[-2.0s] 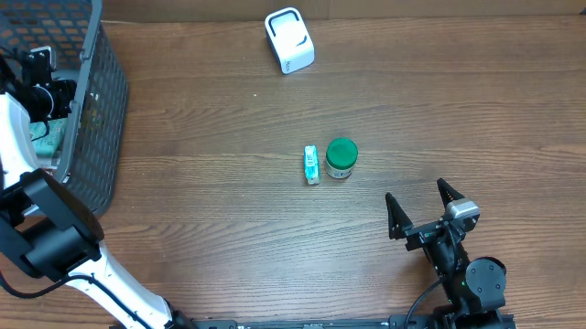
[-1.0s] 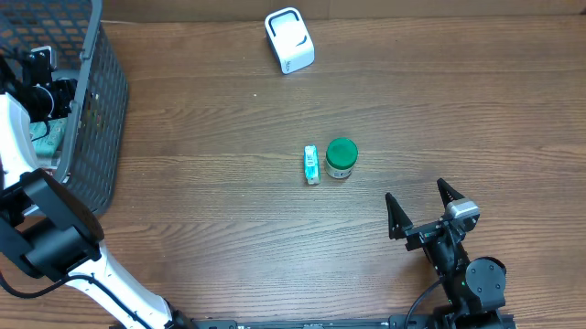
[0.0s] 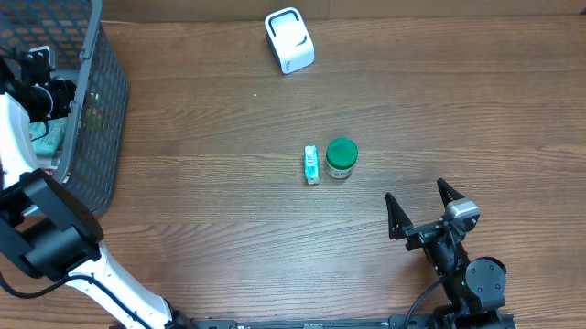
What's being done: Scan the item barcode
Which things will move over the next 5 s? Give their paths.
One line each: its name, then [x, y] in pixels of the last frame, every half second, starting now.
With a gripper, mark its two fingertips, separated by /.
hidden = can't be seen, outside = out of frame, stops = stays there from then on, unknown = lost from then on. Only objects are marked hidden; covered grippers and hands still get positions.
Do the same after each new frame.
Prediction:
yellow bottle with silver cap: [87, 111] [66, 85] [23, 39] [94, 26] [194, 69] [275, 121] [287, 135] [287, 140] stops
robot's left gripper: [73, 100]/[85, 97] [54, 81]/[66, 77] outside [50, 18]/[67, 13] [174, 62]/[190, 61] [266, 104]/[280, 105] [276, 125]/[288, 125] [276, 130]/[288, 129] [275, 135]/[298, 134] [269, 124]/[303, 124] [194, 72]/[255, 79]

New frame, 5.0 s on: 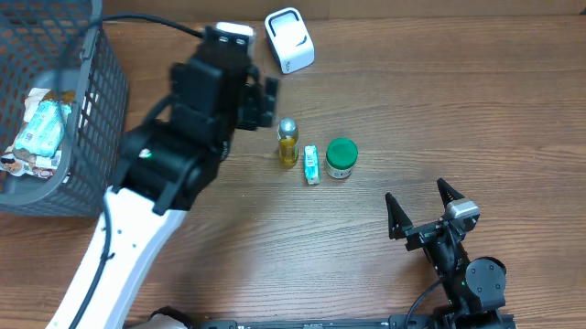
teal wipes packet: [43, 129] hidden hidden [43, 129] [43, 129] [44, 127] [45, 120] [41, 110] [29, 97] [15, 70] [1, 38]
robot's left gripper: [194, 72]/[255, 79] outside/[50, 29] outside/[30, 106] [14, 147]/[63, 133] [18, 140]/[68, 131] [24, 148]/[72, 142] [29, 152]/[71, 145] [45, 146]/[56, 144] [43, 137]/[51, 133] [0, 99]/[0, 99] outside

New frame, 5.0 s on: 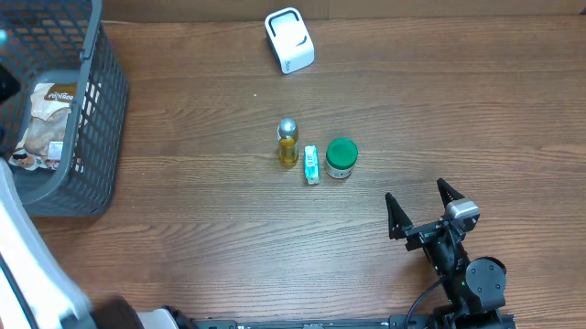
teal wipes packet: [1, 38] [94, 55] [194, 119] hidden hidden hidden [234, 148] [233, 143] hidden hidden [250, 171]
robot's left gripper: outside [108, 98]/[108, 98] [187, 133]/[187, 133] [223, 159]/[223, 159] [231, 172]/[231, 172] [234, 173]/[234, 173] [237, 151]/[237, 151] [229, 144]/[229, 144] [228, 148]/[229, 148] [242, 154]/[243, 155] [236, 150]/[239, 153]

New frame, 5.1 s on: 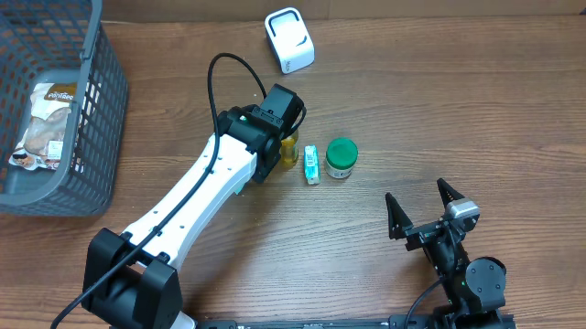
teal wipes packet: [250, 171] [260, 181] [264, 182] [265, 182] [267, 181] [276, 176] [276, 169] stops
robot's left gripper: [238, 154]/[242, 157] [254, 172]/[256, 174] [255, 185]/[255, 185] [242, 195]/[242, 195] [244, 200]/[244, 200] [254, 171]/[254, 171] [182, 100]/[207, 99] [7, 46]/[71, 33] [11, 111]/[62, 96] [47, 145]/[91, 133] [65, 145]/[71, 144]

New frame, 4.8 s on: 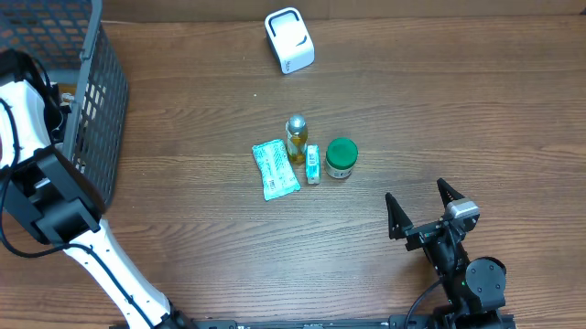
brown and white snack pouch: [55, 127] [51, 110] [12, 55] [57, 84] [60, 154] [57, 159] [57, 159] [57, 159] [67, 142] [71, 135] [71, 137]
robot's left gripper: [55, 147]/[81, 140] [67, 135]/[67, 135] outside [68, 56]/[68, 56] [100, 61]/[107, 58] outside/[26, 59] [30, 167]/[74, 145] [37, 179]/[75, 158] [67, 156]/[79, 148] [78, 144]/[96, 131] [55, 156]/[95, 132]

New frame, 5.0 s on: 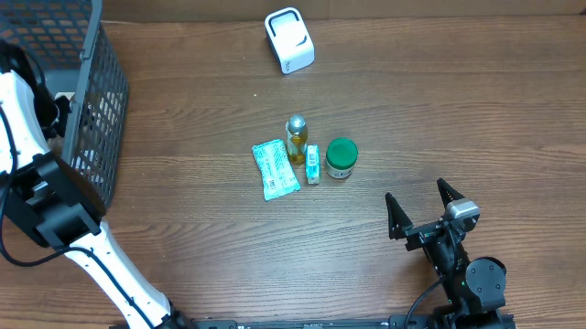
brown and white snack pouch: [71, 137] [71, 135] [70, 114] [115, 116] [172, 124] [221, 141] [220, 167] stops
robot's left gripper: [55, 156]/[95, 132] [71, 165]/[103, 154] [90, 150]/[97, 147] [25, 67]/[34, 61] [169, 105]/[177, 101] [209, 162]/[217, 158] [213, 187]/[221, 183] [202, 190]/[244, 177] [222, 176]/[224, 176] [201, 116]/[202, 116] [154, 112]/[198, 93]

